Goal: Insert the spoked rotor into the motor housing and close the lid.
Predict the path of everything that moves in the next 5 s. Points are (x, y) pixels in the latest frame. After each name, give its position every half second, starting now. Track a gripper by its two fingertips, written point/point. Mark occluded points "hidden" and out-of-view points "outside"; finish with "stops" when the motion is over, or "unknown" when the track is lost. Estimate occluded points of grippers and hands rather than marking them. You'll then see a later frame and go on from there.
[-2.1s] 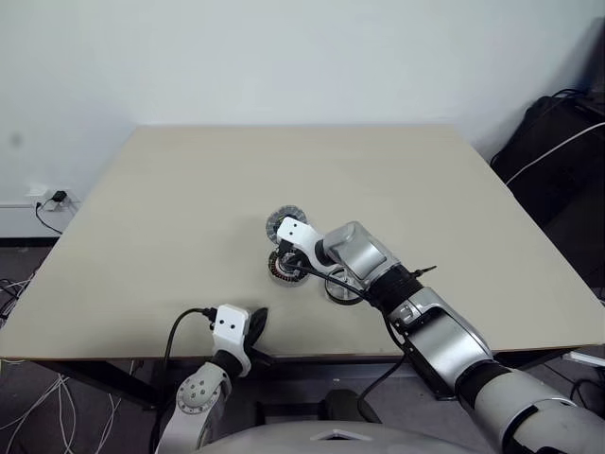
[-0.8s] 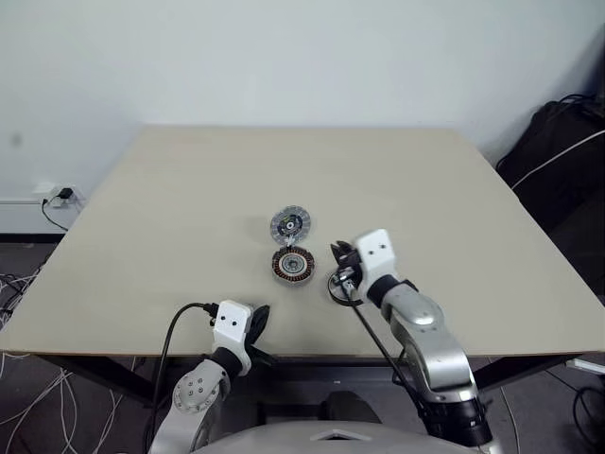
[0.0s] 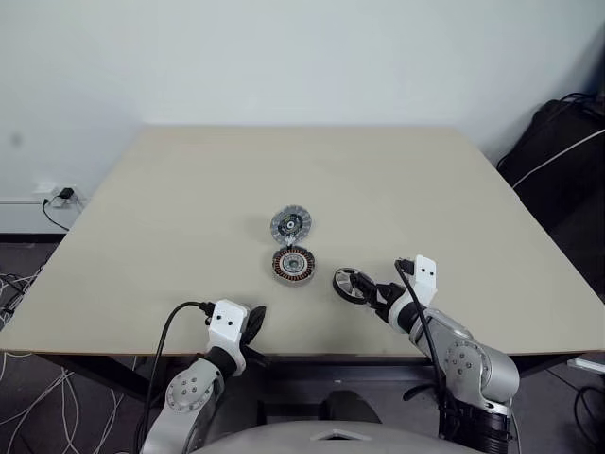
spoked rotor: (353, 286) (354, 285) (352, 286) (345, 286) (322, 274) (299, 262) (293, 255) (295, 257) (292, 259) stops
right gripper: (351, 275)/(359, 275) (363, 270)/(370, 269) (355, 284)/(360, 284) (358, 289)/(361, 292) (333, 275)/(335, 279) (308, 260)/(309, 265) (302, 250)/(304, 255) (305, 250)/(307, 255) (302, 251)/(305, 255) (304, 244)/(308, 245) (299, 239)/(303, 237)

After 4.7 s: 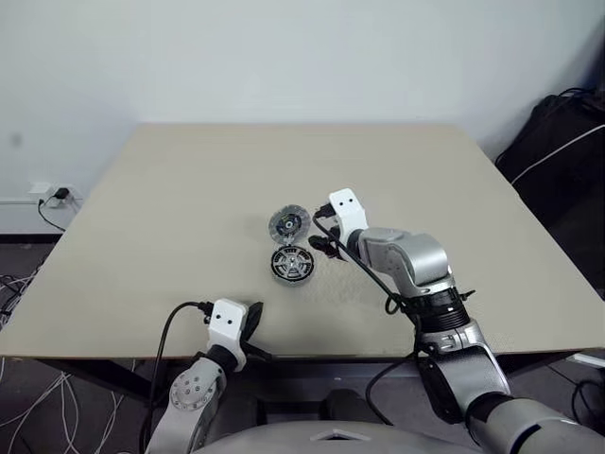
spoked rotor: (292, 264) (292, 264) (292, 264) (294, 265) (298, 264) (301, 262) (308, 268) (314, 279) (320, 289) stops
round motor housing: (292, 266) (292, 266) (292, 266) (294, 267) (298, 266) (301, 264) (308, 270) (314, 281) (320, 292) stops
round grey motor lid: (289, 224) (289, 224) (290, 225) (293, 225) (298, 225) (304, 224) (321, 233) (341, 247) (360, 262) (346, 260) (348, 260)
right gripper: (308, 239)/(312, 238) (292, 238)/(297, 236) (287, 257)/(293, 253) (289, 272)/(296, 253) (293, 277)/(299, 253) (297, 278)/(302, 249) (301, 283)/(311, 253) (303, 292)/(321, 264) (305, 301)/(331, 275) (305, 301)/(323, 271) (318, 309)/(323, 274)

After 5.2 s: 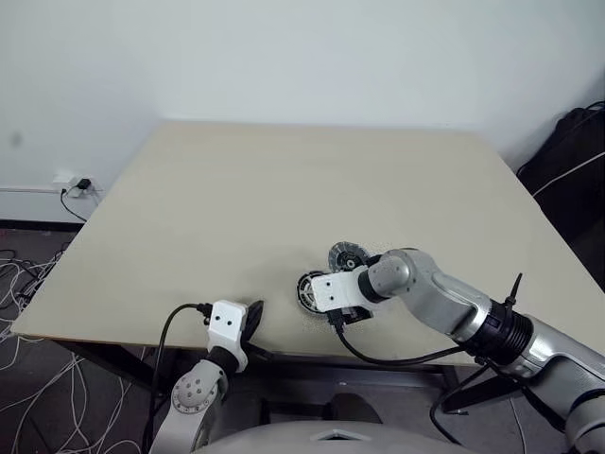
round grey motor lid: (350, 260) (355, 263) (361, 265) (366, 274) (361, 280) (356, 286) (357, 288) (356, 287) (354, 286) (340, 284) (326, 286)
right gripper: (320, 311)/(322, 273) (321, 310)/(324, 273) (323, 309)/(325, 272) (315, 307)/(327, 272) (302, 307)/(324, 274) (289, 307)/(320, 275) (336, 242)/(369, 225) (361, 276)/(386, 261) (359, 294)/(371, 284) (345, 291)/(350, 287) (326, 289)/(330, 286)

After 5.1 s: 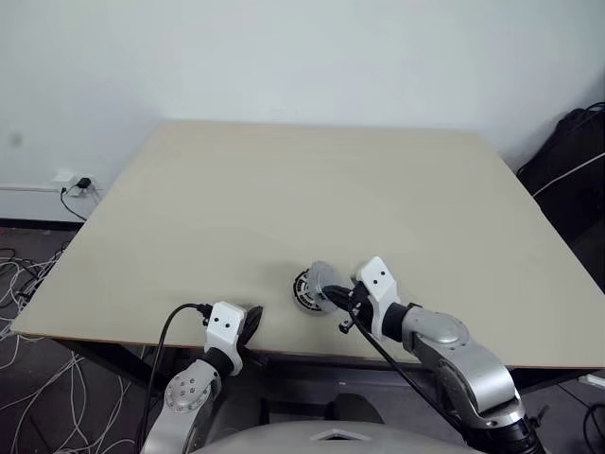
left gripper: (259, 307)/(263, 307) (260, 305)/(264, 305) (260, 303)/(264, 303) (260, 302)/(264, 302) (259, 301)/(263, 301) (258, 300)/(262, 300) (258, 304)/(262, 304) (257, 306)/(261, 306) (258, 303)/(262, 303) (273, 293)/(276, 294) (293, 281)/(295, 283)
right gripper: (322, 289)/(326, 287) (310, 291)/(314, 288) (306, 284)/(317, 273) (302, 277)/(320, 259) (302, 293)/(323, 265) (305, 293)/(324, 269) stops

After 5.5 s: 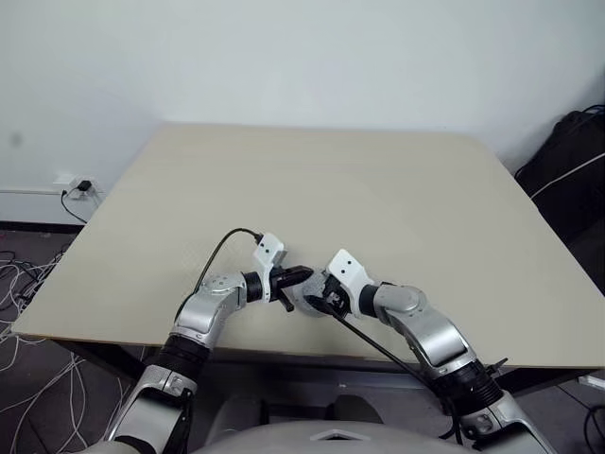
round motor housing: (314, 293) (316, 294) (320, 294) (320, 294) (319, 295) (315, 296) (310, 293) (309, 294) (306, 294) (302, 278) (289, 268)
round grey motor lid: (315, 289) (318, 290) (321, 290) (321, 290) (320, 291) (317, 292) (311, 289) (310, 289) (307, 289) (302, 272) (290, 263)
left gripper: (312, 270)/(313, 272) (314, 276)/(314, 279) (315, 280)/(315, 283) (315, 280)/(315, 283) (314, 279)/(314, 282) (311, 277)/(311, 280) (308, 275)/(308, 278) (307, 274)/(307, 276) (272, 259)/(275, 261) (257, 271)/(260, 274) (260, 272)/(261, 279)
right gripper: (304, 297)/(321, 272) (313, 304)/(332, 278) (323, 312)/(346, 285) (326, 290)/(340, 290) (321, 287)/(327, 295) (317, 288)/(324, 298) (318, 290)/(326, 301) (319, 293)/(326, 303) (318, 294)/(325, 304) (316, 278)/(323, 289) (303, 268)/(311, 281)

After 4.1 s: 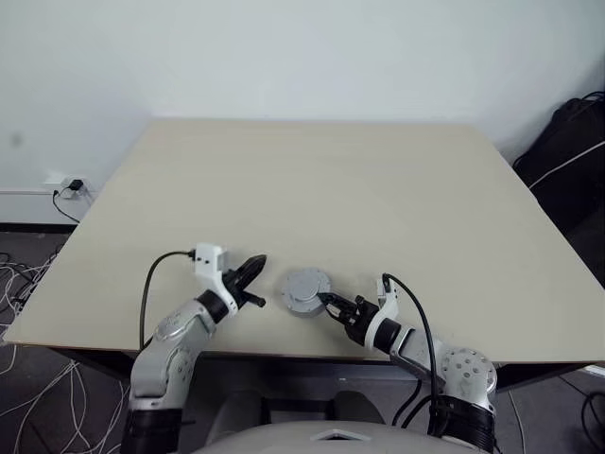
round motor housing: (305, 294) (301, 274) (286, 268) (276, 275) (276, 278) (272, 281) (232, 232) (237, 216) (235, 234) (232, 240) (234, 239)
round grey motor lid: (306, 288) (302, 268) (286, 262) (276, 268) (276, 271) (273, 275) (232, 227) (237, 212) (235, 230) stops
left gripper: (264, 255)/(267, 257) (256, 274)/(258, 279) (262, 270)/(263, 277) (266, 267)/(265, 278) (266, 268)/(265, 280) (261, 269)/(261, 281) (222, 221)/(224, 231) (227, 206)/(229, 215) (231, 219)/(233, 226) (210, 270)/(230, 273) (184, 283)/(227, 282)
right gripper: (318, 294)/(325, 305) (315, 274)/(322, 286) (300, 267)/(308, 280) (292, 272)/(300, 284) (292, 275)/(301, 286) (294, 283)/(302, 292) (305, 288)/(333, 268) (306, 289)/(336, 270) (303, 290)/(333, 271) (315, 281)/(347, 267) (332, 268)/(368, 256)

